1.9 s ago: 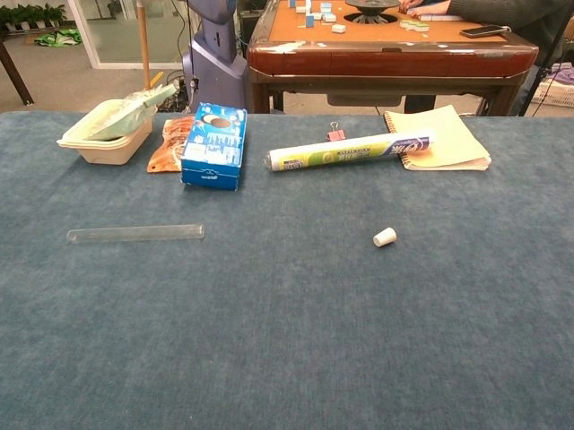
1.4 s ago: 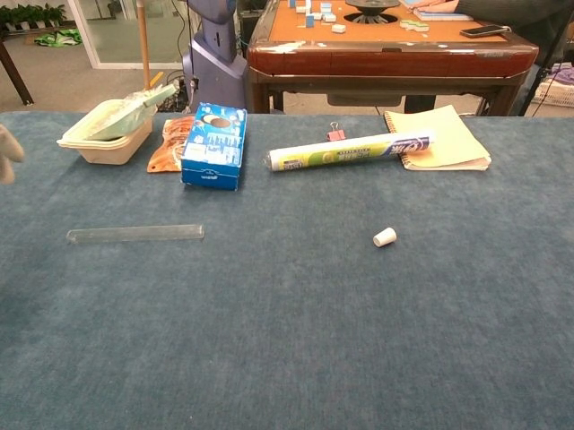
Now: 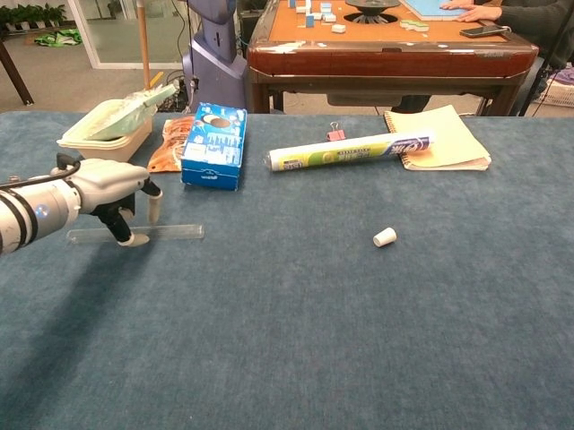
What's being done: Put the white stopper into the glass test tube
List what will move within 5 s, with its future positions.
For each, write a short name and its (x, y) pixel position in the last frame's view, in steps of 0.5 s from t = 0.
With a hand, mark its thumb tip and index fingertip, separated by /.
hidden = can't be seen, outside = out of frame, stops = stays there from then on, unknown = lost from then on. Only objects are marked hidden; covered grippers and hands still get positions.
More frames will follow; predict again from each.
glass test tube: (135, 234) (132, 237) (129, 219) (104, 195) (85, 189) (84, 190) stops
white stopper: (385, 237) (385, 237) (385, 237) (385, 237) (385, 237) (385, 237) (384, 237) (373, 240) (363, 241) stops
left robot hand: (148, 238)/(153, 224) (143, 245)/(146, 232) (137, 227)/(140, 212) (108, 204)/(113, 188) (88, 199)/(94, 181) (86, 200)/(93, 182) stops
right robot hand: outside outside outside (572, 172)/(517, 158) (514, 194)/(467, 185) (456, 222)/(420, 218) (431, 236)/(400, 233) (412, 241)/(382, 238) (400, 235)/(374, 223) (390, 224)/(373, 198) (375, 246)/(361, 220)

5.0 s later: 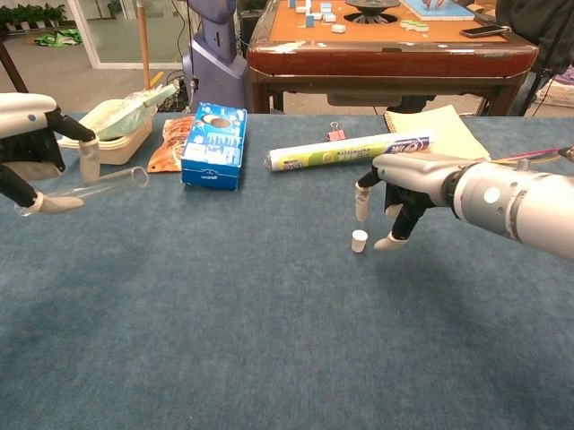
glass test tube: (82, 193) (82, 193) (82, 195) (82, 193) (92, 188) (146, 180) (203, 171) (223, 166) (230, 165) stops
white stopper: (360, 241) (360, 241) (360, 241) (360, 238) (355, 212) (332, 104) (310, 73) (297, 80) (292, 89) (287, 97) (284, 104)
left robot hand: (83, 202)/(91, 185) (84, 204)/(91, 185) (84, 205)/(91, 187) (85, 203)/(91, 185) (95, 197)/(101, 180) (147, 189)/(151, 172) (204, 180)/(205, 165) (223, 176)/(224, 161) (231, 175)/(232, 160) (237, 173)/(237, 158) (236, 170)/(237, 156)
right robot hand: (375, 246)/(361, 220) (366, 245)/(357, 228) (362, 245)/(355, 233) (360, 241)/(354, 231) (355, 216)/(350, 205) (336, 107)/(328, 95) (315, 75)/(306, 64) (302, 83)/(293, 71) (297, 91)/(288, 79) (291, 99)/(282, 87) (283, 108)/(276, 97)

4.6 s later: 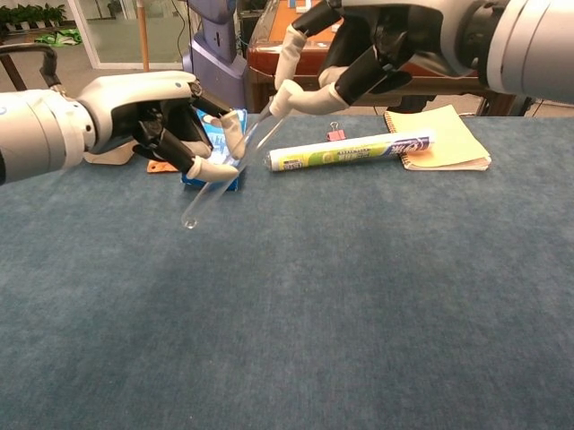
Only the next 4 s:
glass test tube: (236, 164) (233, 162) (226, 166) (197, 176) (164, 217) (166, 240) (168, 251) (168, 257) (168, 257)
white stopper: (286, 99) (283, 105) (285, 108) (275, 151) (243, 221) (240, 248) (242, 254) stops
left robot hand: (239, 172)/(239, 158) (236, 169)/(237, 156) (232, 170)/(232, 157) (208, 182)/(208, 168) (177, 226)/(180, 211) (180, 249)/(181, 234) (178, 255)/(185, 237) (134, 237)/(150, 212) (72, 206)/(96, 173)
right robot hand: (290, 100)/(281, 89) (282, 110)/(275, 99) (283, 115)/(276, 103) (309, 116)/(286, 74) (412, 125)/(384, 74) (454, 131)/(426, 81) (469, 132)/(442, 83) (476, 132)/(450, 84) outside

